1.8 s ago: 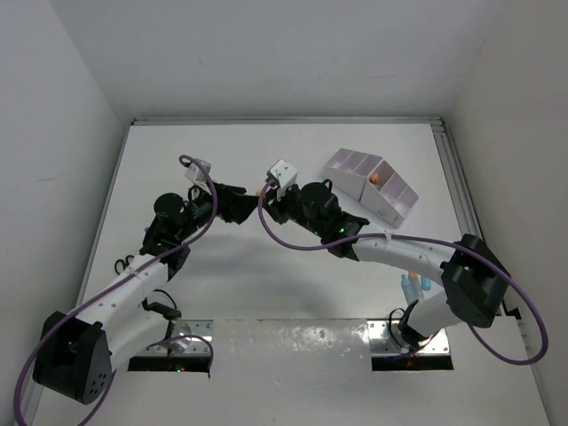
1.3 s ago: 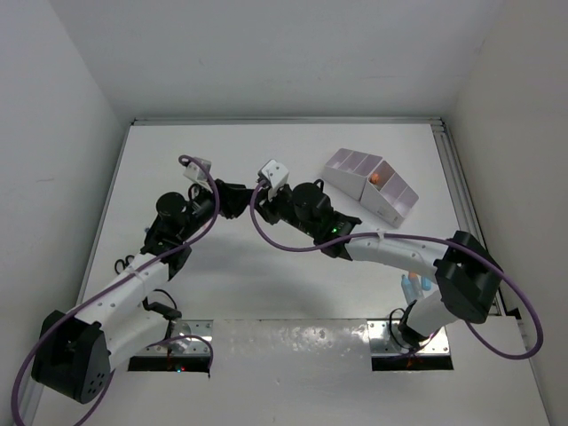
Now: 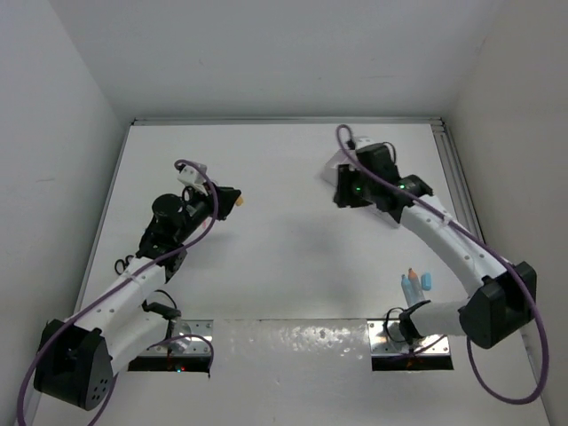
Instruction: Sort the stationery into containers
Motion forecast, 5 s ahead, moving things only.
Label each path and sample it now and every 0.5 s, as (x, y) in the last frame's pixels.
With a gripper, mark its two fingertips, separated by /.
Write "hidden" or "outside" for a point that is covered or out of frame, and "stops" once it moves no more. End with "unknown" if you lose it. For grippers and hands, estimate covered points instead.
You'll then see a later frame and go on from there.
orange highlighter cap: (238, 201) (231, 199) (227, 196) (225, 192) (224, 192) (228, 192) (236, 185) (234, 178) (215, 172) (191, 165) (183, 166)
orange highlighter body: (415, 284) (415, 284) (415, 285) (415, 286) (411, 281) (397, 249) hidden (266, 195) (246, 186) (233, 178) hidden
blue highlighter: (408, 289) (408, 289) (405, 292) (400, 295) (399, 296) (399, 296) (399, 296) (399, 296) hidden hidden hidden
robot's left gripper: (234, 188)/(239, 190) (224, 187)/(229, 188) (221, 183)/(226, 184) (218, 181)/(223, 182) (217, 181)/(222, 182) (220, 182)/(225, 183) (232, 173)/(237, 175) (236, 169)/(240, 170) (228, 163)/(232, 164) (179, 154)/(185, 153) (169, 156)/(175, 154)
robot's right gripper: (335, 199)/(348, 198) (416, 254)/(431, 264) (412, 280)/(425, 288) (411, 284)/(420, 289) (410, 282)/(416, 286) (404, 253)/(410, 256) (327, 203)/(332, 200) (261, 197)/(264, 194) (254, 190)/(255, 190) (230, 147)/(249, 147) (225, 181)/(226, 181)

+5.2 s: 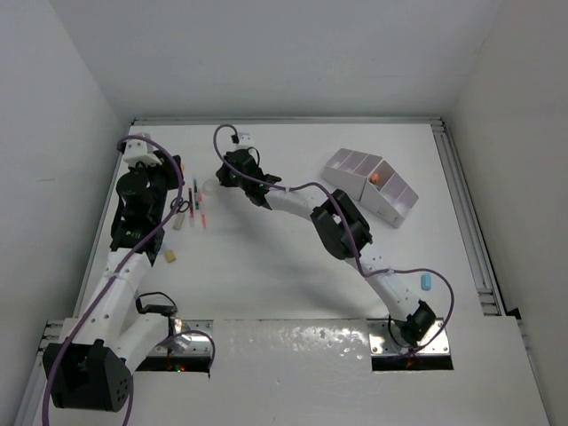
orange highlighter cap: (180, 167) (180, 169) (181, 169) (182, 170) (183, 172) (184, 175) (186, 176) (187, 177) (188, 177) (197, 179) (214, 178)
robot's left gripper: (169, 157)/(175, 155) (168, 158)/(174, 156) (170, 159)/(175, 158) (170, 160)/(176, 158) (172, 162)/(177, 161) (173, 165)/(179, 163) (175, 166)/(181, 164) (177, 167)/(182, 166) (178, 167)/(183, 165) (185, 169)/(190, 168) (211, 168)/(215, 167)
robot's right gripper: (219, 172)/(220, 172) (226, 176)/(227, 176) (245, 196)/(246, 197) (241, 166)/(252, 163) (257, 174)/(262, 174) (258, 180)/(261, 180) (254, 181)/(260, 180) (245, 189)/(258, 184) (256, 189)/(259, 188) (262, 196)/(266, 194) (253, 198)/(257, 194)

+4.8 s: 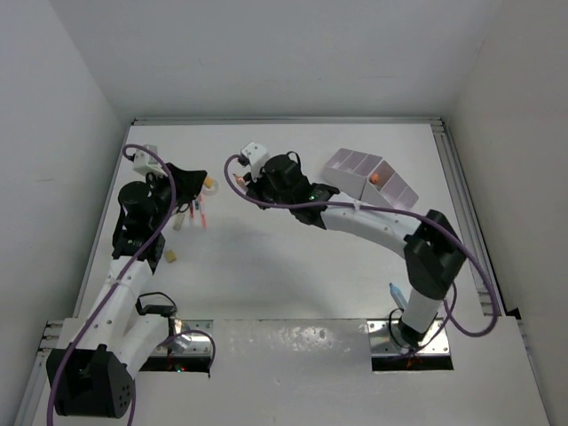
orange highlighter cap: (206, 181) (224, 174) (227, 174) (229, 177) (226, 182) (224, 189) (225, 187) (238, 184) (243, 192) stops
orange highlighter body: (246, 187) (254, 197) (253, 193) (244, 200) (267, 199) (307, 193) (329, 200) (279, 222) (262, 218) (259, 216) (256, 213)
robot's left gripper: (199, 172)/(203, 171) (217, 164)/(220, 163) (221, 165)/(223, 164) (223, 169)/(225, 167) (223, 169)/(226, 168) (217, 179)/(221, 179) (220, 186)/(223, 185) (234, 173)/(237, 173) (239, 180)/(242, 180) stops
robot's right gripper: (251, 191)/(254, 188) (256, 203)/(260, 200) (255, 199)/(259, 195) (248, 206)/(251, 202) (254, 207)/(258, 203) (303, 201)/(308, 198) (338, 205)/(343, 202) (285, 227)/(289, 223) (266, 224)/(270, 221) (263, 223)/(267, 219) (261, 221)/(265, 217)

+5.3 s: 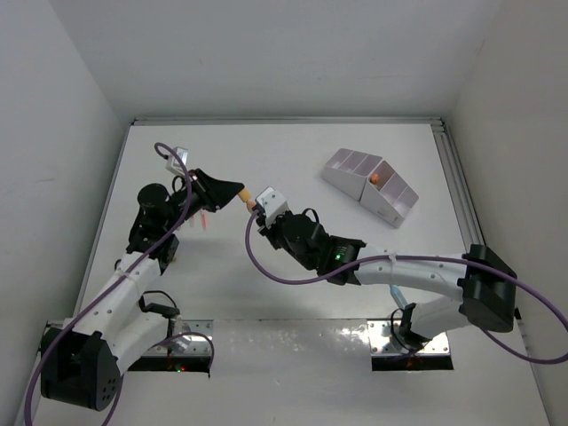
orange highlighter cap: (244, 194) (242, 191) (238, 184) hidden hidden (225, 167) (226, 171) (233, 180) (231, 176) (232, 178) (239, 188)
orange highlighter body: (255, 212) (251, 204) (247, 197) hidden hidden (233, 181) (235, 185) (241, 194) (239, 190) (240, 193) (244, 204)
robot's left gripper: (239, 184)/(242, 184) (239, 183)/(242, 183) (235, 175)/(238, 176) (233, 168)/(237, 169) (226, 159)/(230, 160) (223, 159)/(228, 161) (223, 161)/(228, 163) (231, 171)/(235, 173) (234, 173)/(244, 181) (240, 179)/(244, 182) (246, 193)/(249, 197)
robot's right gripper: (260, 219)/(264, 215) (257, 210)/(261, 206) (248, 200)/(251, 196) (244, 187)/(248, 183) (230, 174)/(234, 170) (227, 178)/(231, 174) (226, 180)/(231, 176) (232, 191)/(236, 188) (234, 188)/(239, 185) (234, 190)/(239, 186) (240, 209)/(259, 184)

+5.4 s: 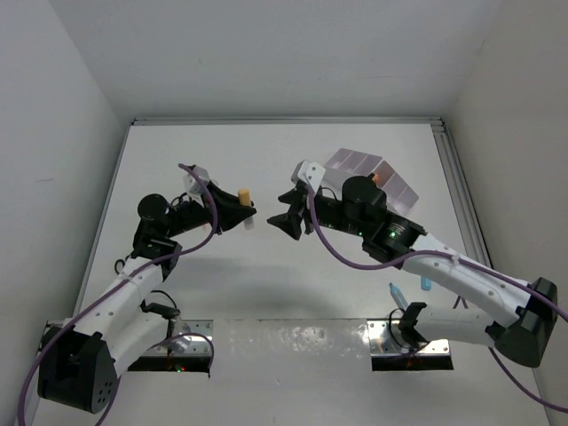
orange highlighter cap: (244, 197) (245, 195) (243, 193) (242, 193) (241, 195) (248, 191) (247, 186) (245, 185) (242, 185) (242, 187) (247, 194)
orange highlighter body: (248, 213) (248, 211) (247, 209) (245, 209) (244, 211) (251, 206) (250, 202) (248, 201) (245, 201) (245, 203) (247, 210)
robot's left gripper: (254, 204)/(256, 209) (255, 203)/(256, 208) (254, 199)/(256, 204) (254, 197)/(256, 203) (253, 199)/(255, 208) (253, 199)/(255, 207) (252, 196)/(253, 201) (250, 191)/(251, 196) (251, 193)/(252, 199) (252, 196)/(253, 200) (255, 204)/(256, 209)
robot's right gripper: (268, 217)/(277, 199) (246, 226)/(253, 209) (242, 219)/(245, 210) (240, 218)/(241, 215) (239, 222)/(240, 218) (245, 216)/(246, 212) (243, 211)/(244, 207) (240, 211)/(241, 207) (237, 211)/(238, 207) (236, 217)/(239, 205) (273, 214)/(275, 209)

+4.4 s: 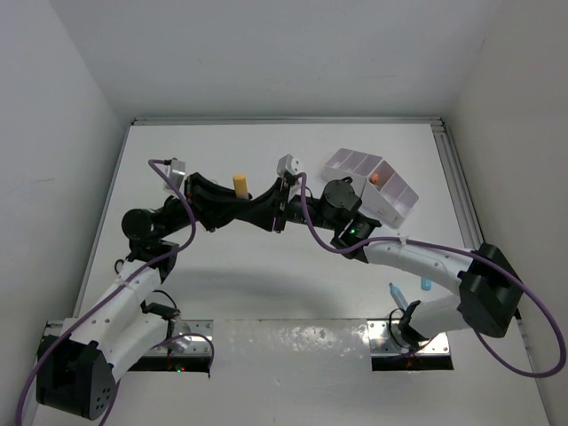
orange highlighter cap: (240, 185) (246, 191) (250, 201) (250, 203) (250, 205) (250, 206) (250, 206) (249, 205) (248, 203) (246, 200) (243, 192)
orange highlighter body: (244, 201) (246, 208) (248, 215) (248, 218) (248, 220) (248, 221) (248, 221) (248, 220) (248, 218) (247, 215) (245, 209)
robot's left gripper: (251, 195)/(252, 200) (254, 200)/(255, 205) (256, 210)/(257, 215) (256, 209)/(257, 215) (258, 216)/(257, 221) (258, 217)/(257, 222) (258, 216)/(257, 221) (258, 216)/(258, 221) (258, 211)/(258, 216) (255, 203)/(256, 208) (252, 190)/(253, 196)
robot's right gripper: (237, 212)/(238, 209) (260, 238)/(269, 210) (257, 204)/(268, 172) (242, 193)/(243, 191) (241, 205)/(242, 200) (241, 207)/(243, 201) (240, 207)/(242, 201) (241, 208)/(243, 202) (236, 205)/(240, 193) (247, 230)/(254, 204) (259, 236)/(265, 217)

